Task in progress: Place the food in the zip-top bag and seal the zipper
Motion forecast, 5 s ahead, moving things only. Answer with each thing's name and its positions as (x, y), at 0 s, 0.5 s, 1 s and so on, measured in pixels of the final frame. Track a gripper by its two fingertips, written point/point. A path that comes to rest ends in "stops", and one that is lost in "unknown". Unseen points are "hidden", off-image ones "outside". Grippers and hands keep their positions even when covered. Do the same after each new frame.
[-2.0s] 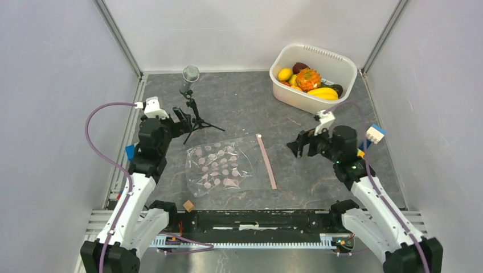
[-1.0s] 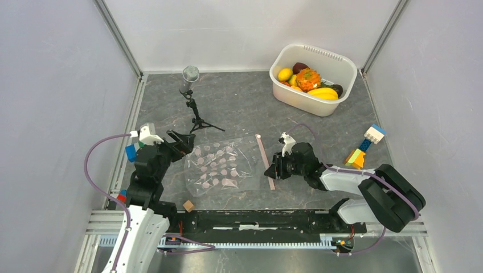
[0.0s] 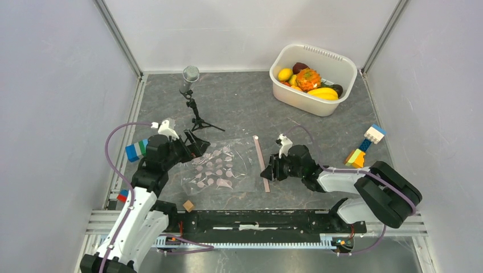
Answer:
clear zip-top bag with pink dots: (224, 167) (221, 167) (220, 168) (220, 168) (218, 168) (217, 168) (220, 166) (230, 152) (231, 154) (230, 159) (226, 164)
robot's left gripper: (193, 148)/(208, 143) (194, 150)/(210, 145) (226, 152)/(242, 153) (216, 149)/(234, 149) (184, 162)/(205, 157) (192, 169)/(211, 165) (198, 169)/(215, 165) (217, 140)/(233, 140) (247, 139)/(263, 144) (242, 140)/(259, 144) (247, 143)/(255, 145)
robot's right gripper: (261, 175)/(266, 173) (260, 171)/(260, 171) (258, 170)/(258, 170) (261, 180)/(266, 178) (253, 178)/(258, 176) (248, 175)/(251, 175) (251, 176)/(251, 176) (258, 161)/(258, 161) (257, 157)/(257, 157) (255, 158)/(255, 158) (252, 161)/(252, 161)

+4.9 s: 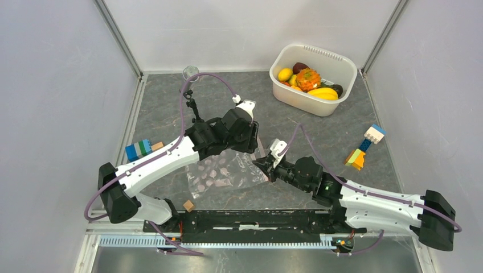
clear zip-top bag with pink dots: (226, 164) (224, 167) (223, 166) (220, 165) (220, 164) (222, 158) (226, 146) (227, 143) (227, 140) (222, 151) (219, 155)
robot's left gripper: (246, 142)/(256, 145) (249, 146)/(249, 146) (244, 143)/(244, 143) (243, 146)/(243, 146) (239, 143)/(244, 146) (236, 140)/(251, 147) (238, 149)/(254, 157) (231, 148)/(245, 154) (237, 150)/(240, 151) (224, 144)/(224, 144) (223, 148)/(223, 148)
robot's right gripper: (253, 160)/(253, 160) (251, 162)/(251, 162) (257, 153)/(268, 146) (248, 154)/(259, 147) (248, 154)/(248, 154) (247, 145)/(247, 145) (244, 141)/(244, 141) (245, 140)/(245, 140) (245, 140)/(245, 140) (255, 147)/(255, 147) (256, 149)/(258, 148)

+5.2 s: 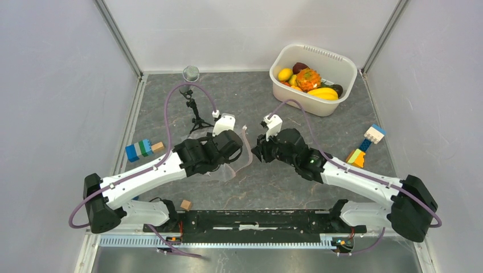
white plastic basket: (313, 79) (313, 79) (313, 80) (312, 96) (296, 133) (293, 133) stops
orange toy pineapple: (310, 80) (310, 80) (310, 81) (309, 99) (291, 134) (291, 134) (290, 131) (291, 124) (294, 118) (280, 122) (263, 138)
yellow toy banana bunch: (323, 94) (323, 94) hidden hidden (300, 158) (298, 158) (297, 157) (296, 153) stops
yellow toy mango: (285, 75) (285, 75) (284, 75) (283, 90) (272, 118) (271, 118) (270, 118) (268, 117) (268, 116) hidden hidden
dark red toy fruit: (300, 69) (300, 69) (300, 69) (299, 84) (293, 118) (291, 118) (289, 117) (287, 116) hidden (288, 116) (288, 116)
robot's right gripper: (252, 149)/(257, 146) (286, 96)/(300, 94) (287, 94)/(303, 90) (281, 123)/(295, 114) (255, 158)/(266, 147) (285, 135)/(303, 124) (287, 142)/(302, 129) (285, 135)/(301, 123) (288, 126)/(304, 117) (278, 125)/(290, 112) (261, 153)/(266, 143)

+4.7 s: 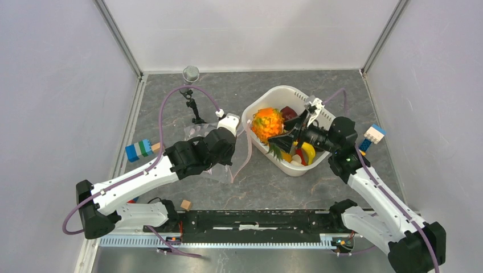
clear zip-top bag with pink dots: (218, 151) (215, 150) (213, 151) (211, 155) (210, 164) (209, 168) (210, 169) (208, 162) (206, 152) (213, 156) (219, 155)
orange toy pineapple: (269, 130) (258, 145) (248, 159) (245, 171) (245, 176) (245, 179) (246, 178) (241, 172) (235, 163) (236, 160) (235, 150)
robot's left gripper: (231, 151)/(231, 151) (230, 148)/(230, 148) (232, 152)/(232, 152) (236, 156)/(236, 156) (232, 173)/(232, 173) (234, 174)/(234, 174) (234, 175)/(234, 175) (235, 170)/(235, 170) (240, 164)/(240, 164) (233, 165)/(233, 165) (240, 166)/(240, 166)
robot's right gripper: (270, 137)/(278, 125) (255, 159)/(261, 152) (245, 163)/(257, 155) (241, 175)/(251, 161) (243, 186)/(254, 170) (252, 195)/(259, 176) (260, 191)/(263, 182) (257, 186)/(258, 183) (249, 176)/(251, 173) (250, 173)/(252, 170) (242, 167)/(244, 165)

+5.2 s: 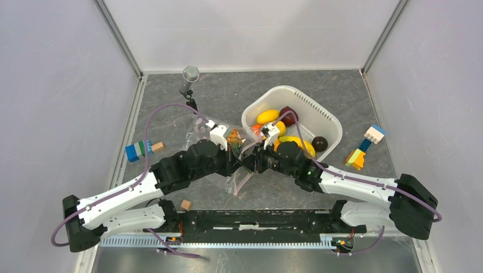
orange toy pineapple: (235, 142) (230, 141) (218, 154) (211, 163) (208, 165) (208, 165) (217, 158) (218, 155) (216, 157) (209, 166) (204, 174)
robot's left gripper: (242, 163)/(242, 163) (243, 160)/(243, 160) (229, 154)/(229, 154) (223, 143)/(223, 143) (222, 143)/(222, 143) (221, 143)/(221, 143) (215, 138)/(215, 138) (205, 149)/(205, 149) (205, 148)/(205, 148) (198, 140)/(198, 140) (213, 146)/(213, 146)
robot's right gripper: (239, 161)/(242, 159) (236, 155)/(239, 154) (226, 156)/(240, 146) (245, 164)/(257, 154) (243, 154)/(256, 148) (244, 145)/(253, 142) (237, 124)/(237, 124) (232, 159)/(232, 159) (232, 158)/(239, 144) (250, 139)/(264, 127) (287, 132)/(306, 125)

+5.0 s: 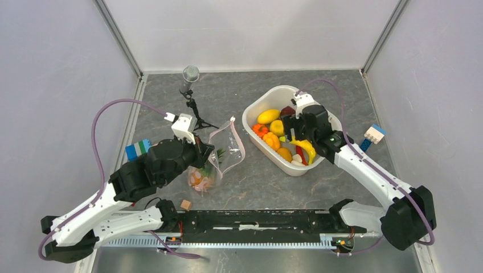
yellow toy banana bunch: (303, 148) (298, 139) (293, 130) (277, 129) (247, 136) (233, 143) (221, 156) (223, 161) stops
robot's left gripper: (213, 146)/(213, 146) (220, 147)/(220, 147) (223, 145)/(223, 145) (224, 145)/(224, 145) (221, 144)/(221, 144) (216, 142)/(216, 142) (211, 140)/(211, 140) (215, 143)/(215, 143) (218, 144)/(218, 144) stops
robot's right gripper: (285, 131)/(304, 124) (295, 150)/(307, 144) (297, 128)/(303, 125) (285, 121)/(290, 118) (247, 136)/(251, 130) (232, 145)/(237, 136) (228, 150)/(237, 133) (255, 131)/(272, 122) (280, 129)/(300, 126) (284, 116)/(302, 115) (284, 119)/(297, 118)

